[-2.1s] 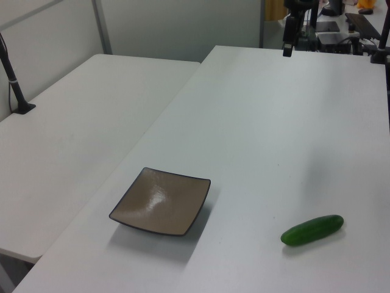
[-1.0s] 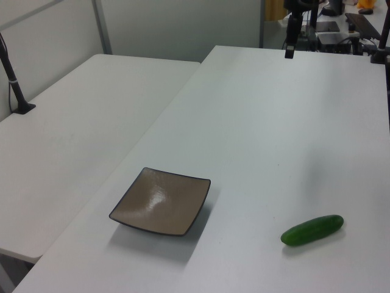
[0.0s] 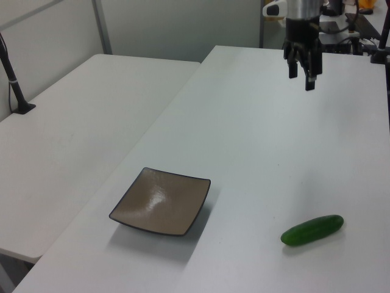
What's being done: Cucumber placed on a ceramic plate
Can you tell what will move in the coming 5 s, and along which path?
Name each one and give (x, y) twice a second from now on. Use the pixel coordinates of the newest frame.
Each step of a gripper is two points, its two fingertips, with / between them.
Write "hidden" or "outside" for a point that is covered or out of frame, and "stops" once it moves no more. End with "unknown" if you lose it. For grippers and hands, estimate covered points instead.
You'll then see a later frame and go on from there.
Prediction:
green cucumber: (312, 230) (312, 230) (312, 230) (312, 230) (312, 230) (312, 230) (312, 231) (312, 232) (307, 224) (295, 194) (271, 159)
robot gripper: (310, 89)/(293, 76) (326, 123)/(305, 108) (338, 176)/(315, 156) (335, 214)/(315, 190) (325, 229)/(308, 203) (323, 241)/(307, 214) (323, 244)/(312, 222) (321, 242)/(314, 224) (315, 235)/(309, 217) (302, 205)/(298, 188) (276, 169)/(275, 153)

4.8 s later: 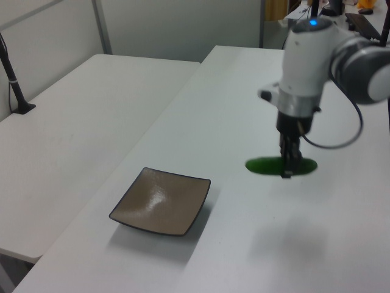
green cucumber: (281, 166) (248, 145) (210, 151) (184, 171) (171, 183) (166, 197) (164, 204) stops
robot gripper: (286, 176)/(285, 160) (252, 156)/(253, 140) (212, 163)/(217, 147) (185, 182)/(191, 166) (170, 195)/(177, 178) (166, 201)/(175, 181) (164, 203)/(174, 180) (162, 191)/(173, 169) (178, 157)/(191, 138) (224, 113)/(238, 97) (266, 79)/(281, 65)

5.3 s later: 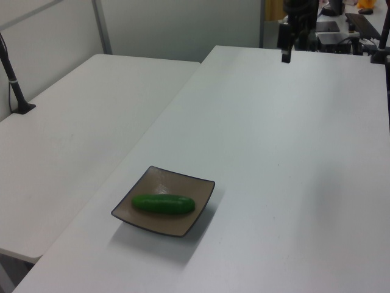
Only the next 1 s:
robot gripper: (286, 62)/(302, 49) (294, 59)/(308, 48) (287, 56)/(294, 45)

